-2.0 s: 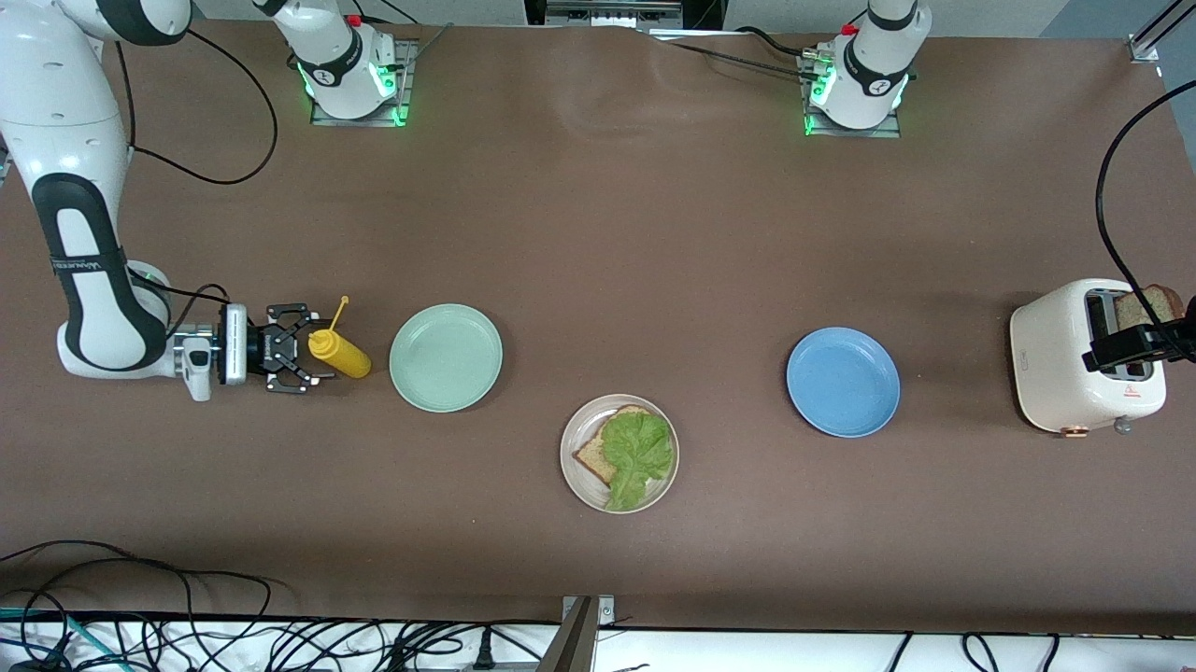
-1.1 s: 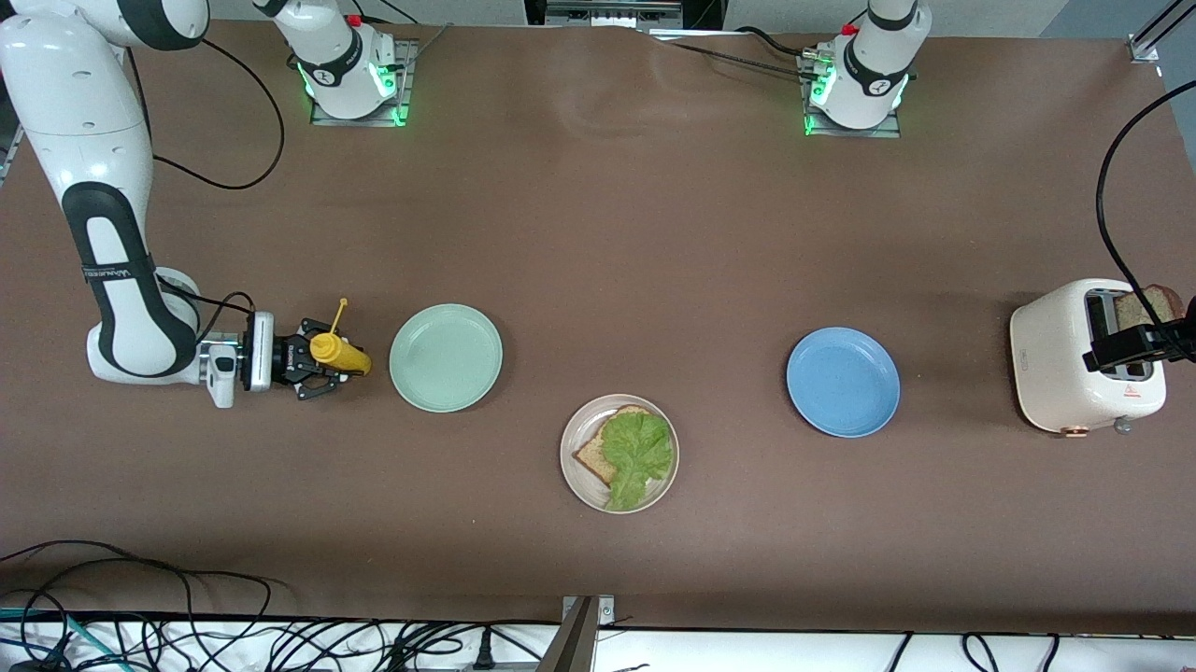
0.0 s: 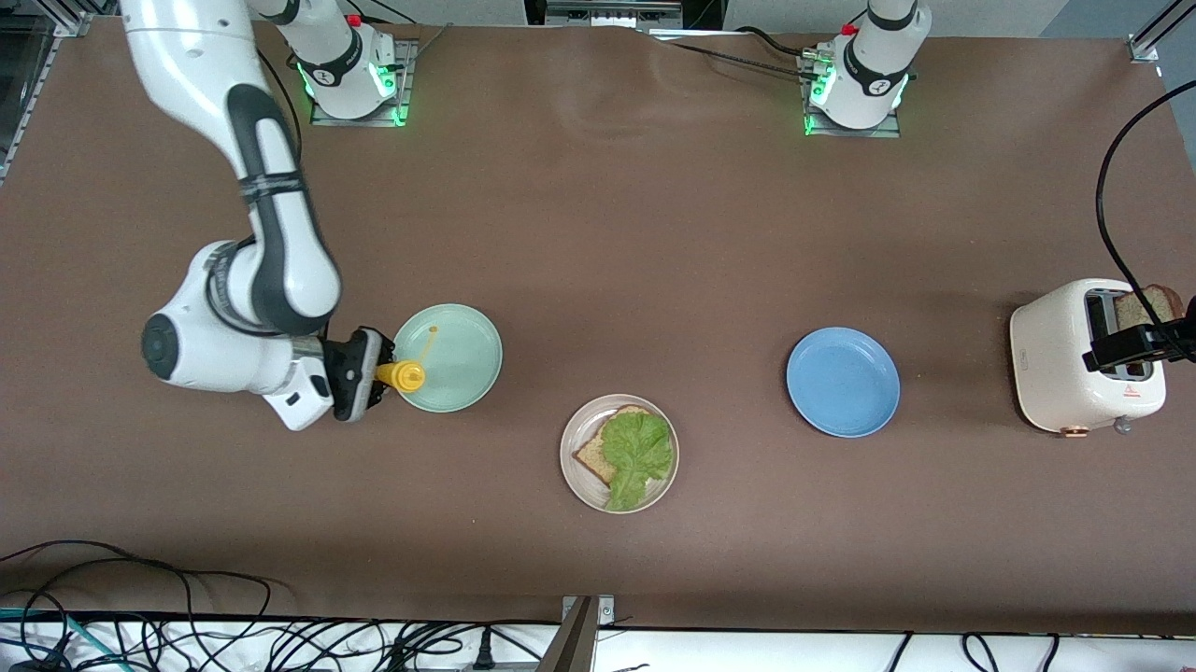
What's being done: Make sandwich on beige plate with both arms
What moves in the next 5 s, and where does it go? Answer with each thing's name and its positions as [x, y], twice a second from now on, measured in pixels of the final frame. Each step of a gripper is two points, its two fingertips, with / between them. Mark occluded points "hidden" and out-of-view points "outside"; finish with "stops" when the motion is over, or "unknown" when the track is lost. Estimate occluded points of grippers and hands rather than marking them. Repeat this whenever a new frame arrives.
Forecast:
yellow mustard bottle: [400, 375] [480, 362] [485, 358] [499, 390] [505, 413] [498, 415] [491, 416] [428, 402] [358, 387] [319, 377] [326, 371]
robot's right gripper: [397, 383]/[400, 370] [436, 360]/[442, 346] [482, 364]/[489, 352] [489, 408]/[494, 397] [489, 430]/[493, 419] [489, 433]/[492, 422] [474, 429]/[480, 417] [420, 389]/[428, 376] [354, 388]/[356, 374] [336, 382]/[334, 368] [350, 375]/[348, 362]

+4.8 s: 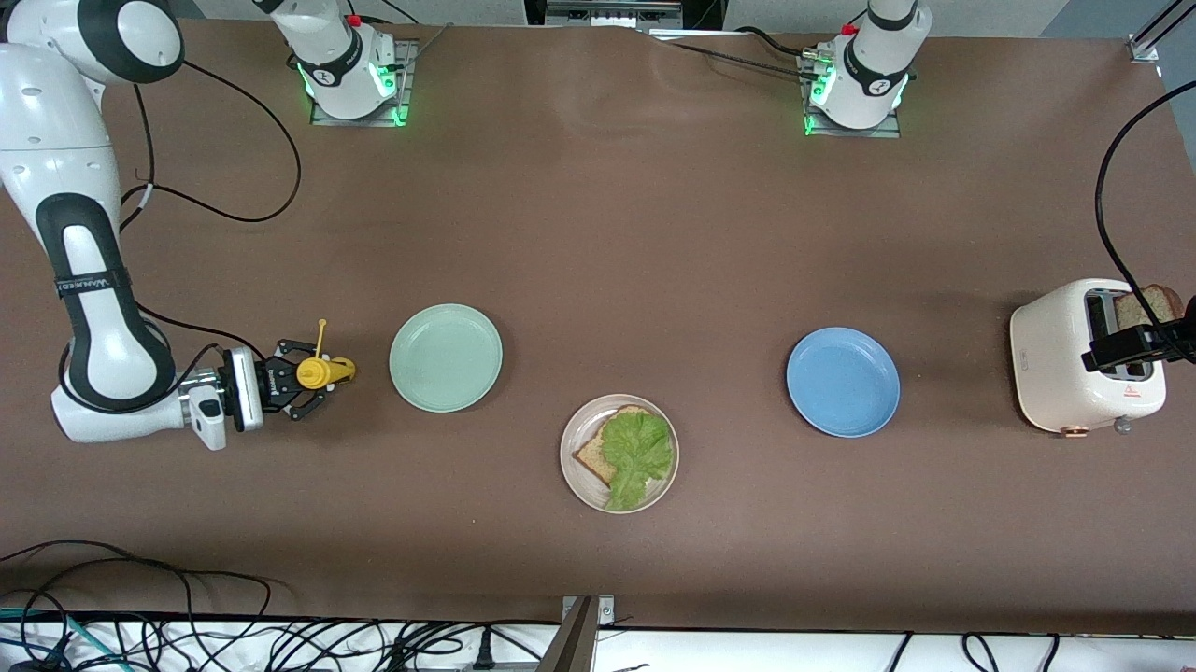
robot's left gripper: [1087, 363]/[1162, 354] [1088, 362]/[1163, 353] [1088, 362]/[1163, 353] [1088, 362]/[1163, 354] [1088, 362]/[1163, 354] [1088, 362]/[1163, 354] [1076, 363]/[1151, 356] [1132, 352]/outside outside [1175, 323]/outside [1143, 326]/[1188, 328]
robot's right gripper: [348, 376]/[345, 363] [358, 373]/[355, 360] [353, 379]/[349, 356] [337, 396]/[330, 348] [286, 395]/[277, 346] [205, 410]/[204, 355] [138, 382]/[169, 328] [167, 280]/[227, 252] [188, 263]/[254, 250] [138, 255]/[206, 246] [131, 254]/[199, 246]

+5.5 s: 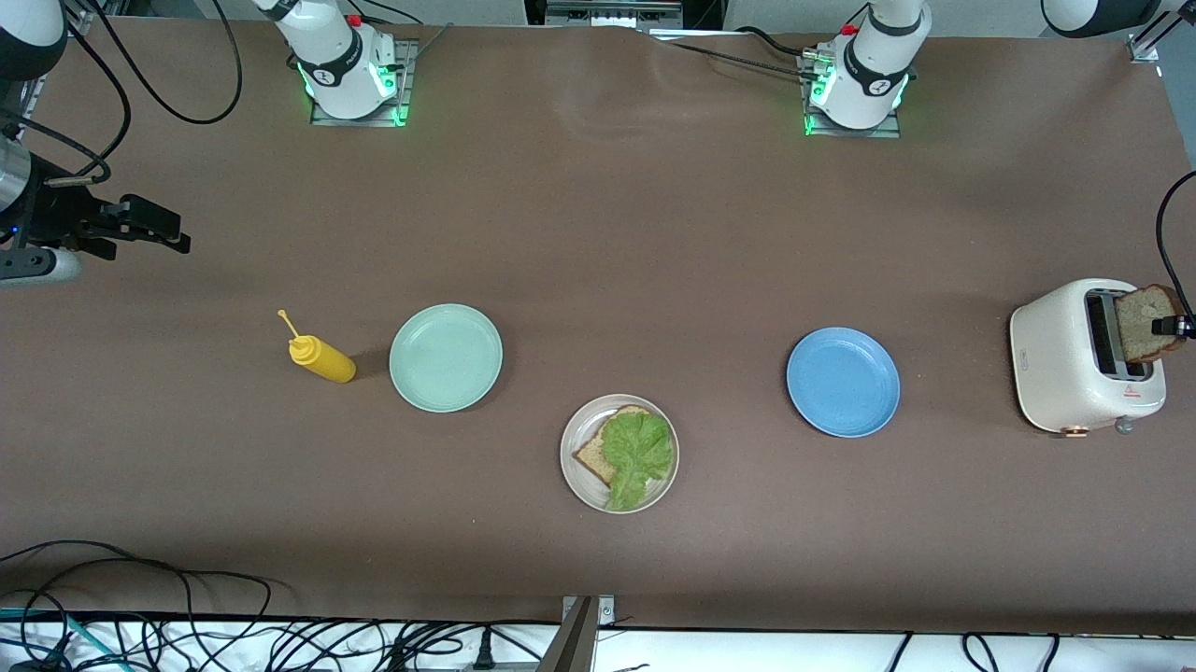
slice of toast: [1149, 323] [1164, 310] [1063, 312] [923, 327] [764, 390] [671, 432] [626, 453] [615, 456] [616, 452] stops
robot's left gripper: [1158, 327]/[1167, 327] outside [1091, 303]/[1097, 303] [937, 313]/[942, 312] [780, 382]/[785, 380] [685, 435]/[689, 432] [635, 446]/[639, 443] [624, 449]/[629, 445] [619, 456]/[640, 440] [621, 450]/[653, 431] [627, 442]/[662, 423]

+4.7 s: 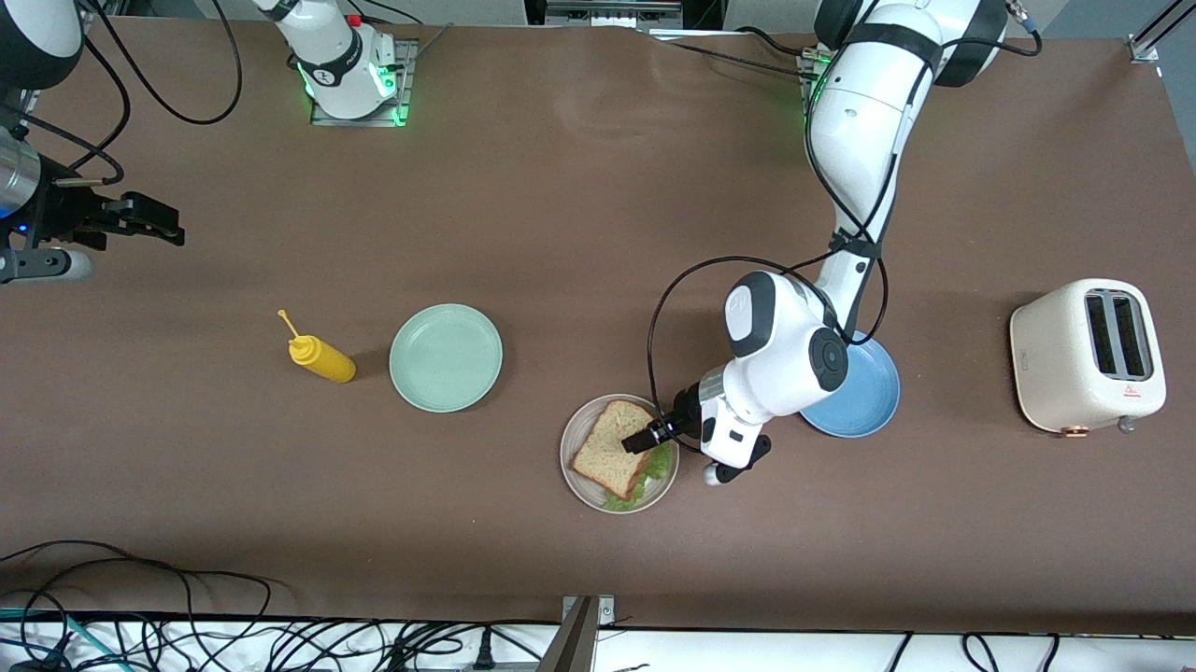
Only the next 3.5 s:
robot's left gripper: [624, 445]/[657, 426] [631, 441]/[667, 422] [752, 443]/[797, 420] [934, 408]/[983, 385] [986, 374]/[1052, 364] [1023, 330]/[1091, 319] [999, 302]/[1069, 293] [1005, 302]/[1075, 292]

